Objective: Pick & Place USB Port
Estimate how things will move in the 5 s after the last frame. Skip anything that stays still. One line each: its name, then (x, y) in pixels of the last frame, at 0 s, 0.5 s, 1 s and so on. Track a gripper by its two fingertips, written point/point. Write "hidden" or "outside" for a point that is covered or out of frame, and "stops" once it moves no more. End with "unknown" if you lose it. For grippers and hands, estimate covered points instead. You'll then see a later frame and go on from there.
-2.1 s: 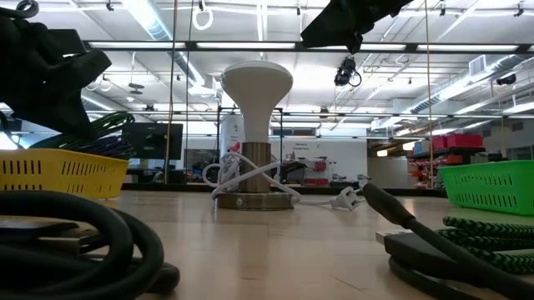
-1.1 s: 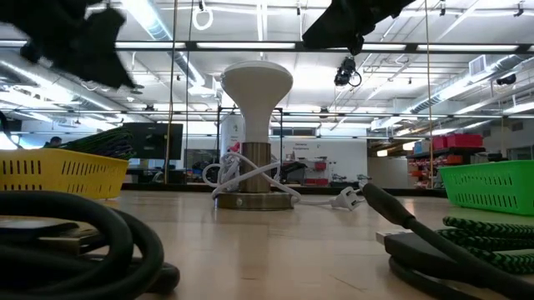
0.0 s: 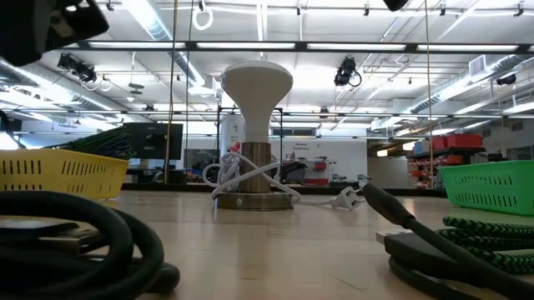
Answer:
black coiled cable with red strap: (79, 248) (83, 234) (125, 154) (191, 29) (271, 2) hidden hidden hidden (290, 3) (328, 12) (404, 45)
robot's left gripper: (21, 55)/outside outside outside (220, 32)/(221, 25) outside outside outside outside outside outside outside
robot's right gripper: outside outside outside outside/(349, 0) outside outside outside outside outside outside (389, 36)/(389, 38)

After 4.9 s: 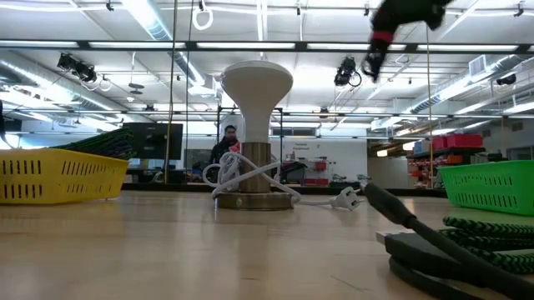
black coiled cable with red strap: (384, 35) (484, 83) (506, 121) (517, 149) (513, 157) hidden hidden hidden hidden hidden hidden
robot's left gripper: outside outside (235, 5)/(236, 2) (233, 8)/(234, 5) (233, 8)/(234, 5) (231, 12)/(231, 9) (226, 17)/(227, 13) (221, 19)/(223, 13) (212, 19)/(214, 10) stops
robot's right gripper: (372, 22)/(372, 24) (463, 82)/(465, 83) (487, 118)/(490, 120) (498, 145)/(501, 147) (477, 142)/(487, 147) (469, 99)/(474, 113) outside outside outside outside outside

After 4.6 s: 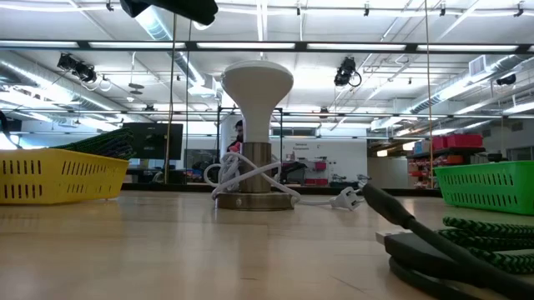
black bundled cable: hidden hidden hidden hidden hidden (501, 138) (498, 158) hidden hidden hidden hidden
robot's right gripper: outside outside outside outside (495, 100)/(495, 100) (492, 146)/(492, 146) (495, 159)/(499, 159) (470, 149)/(486, 149) (415, 34)/(416, 60) outside outside

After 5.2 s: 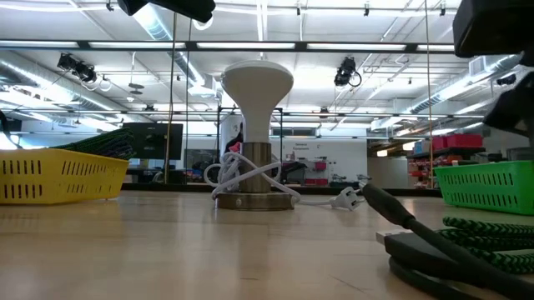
green braided cable: (496, 244) (473, 181) (450, 117) (436, 79) hidden hidden hidden hidden hidden (241, 186) (278, 207)
robot's left gripper: (209, 18)/(211, 9) (209, 18)/(211, 9) (209, 18)/(211, 9) outside outside outside outside outside outside outside outside

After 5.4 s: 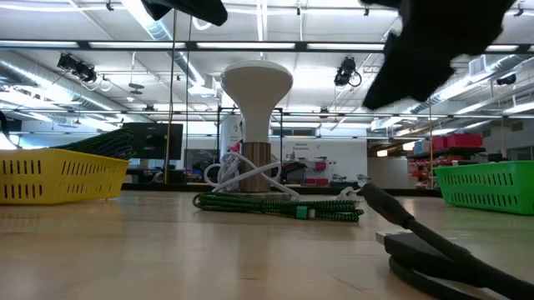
green braided cable: (278, 207) (279, 207) (284, 206) (291, 206) (291, 206) (291, 199) (248, 152) (118, 74) (54, 88) (55, 121) (63, 135)
robot's left gripper: (221, 18)/(221, 15) (233, 111)/(233, 111) (247, 200)/(249, 214) (270, 185)/(274, 202) (279, 200)/(285, 214) (280, 216)/(281, 217) (280, 153)/(281, 154) (114, 85)/(114, 84) (40, 72)/(42, 72) (54, 115)/(56, 116) (62, 137)/(65, 137)
robot's right gripper: (369, 97)/(366, 107) (328, 98)/(326, 119) (332, 55)/(325, 89) (336, 52)/(328, 87) (340, 45)/(330, 83) (345, 41)/(333, 80) (346, 43)/(333, 82) (353, 51)/(340, 89) (353, 52)/(341, 90) (357, 49)/(343, 88) (356, 49)/(343, 88)

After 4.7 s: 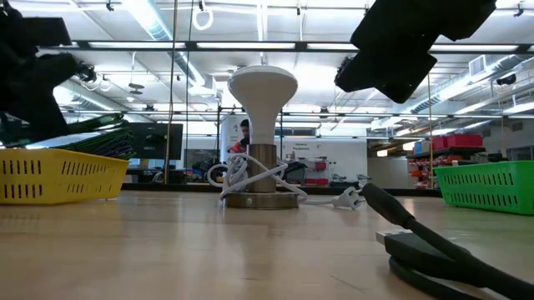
green braided cable: (60, 131) (66, 138) stops
black USB cable: (455, 254) (455, 254) (455, 254) (455, 254) (455, 255) (454, 256) (449, 255) (445, 254) (450, 182) (455, 110) (461, 37)
robot's left gripper: (61, 131)/(62, 131) (55, 139)/(66, 141) (71, 94)/(85, 97) outside outside stops
robot's right gripper: (357, 49)/(343, 88) (356, 49)/(343, 88) (350, 52)/(338, 89) (375, 35)/(361, 83) (468, 135)/(432, 181) (415, 191)/(391, 230) (380, 184)/(365, 220) (377, 196)/(364, 228) (358, 248)/(356, 252) (342, 130)/(341, 132) (392, 50)/(392, 51)

